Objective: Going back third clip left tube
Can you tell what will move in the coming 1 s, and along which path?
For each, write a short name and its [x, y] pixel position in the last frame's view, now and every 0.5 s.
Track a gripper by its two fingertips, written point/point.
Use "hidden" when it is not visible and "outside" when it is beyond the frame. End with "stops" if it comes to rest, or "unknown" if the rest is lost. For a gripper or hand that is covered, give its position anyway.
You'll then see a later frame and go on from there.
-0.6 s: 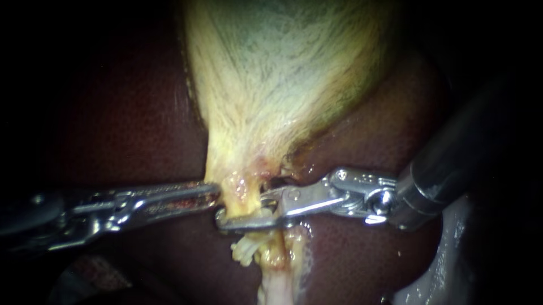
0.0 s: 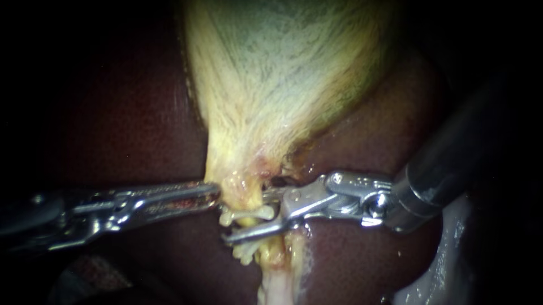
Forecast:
right gripper: [224, 202]/[225, 241] [238, 186]/[245, 235] [297, 172]/[306, 221]

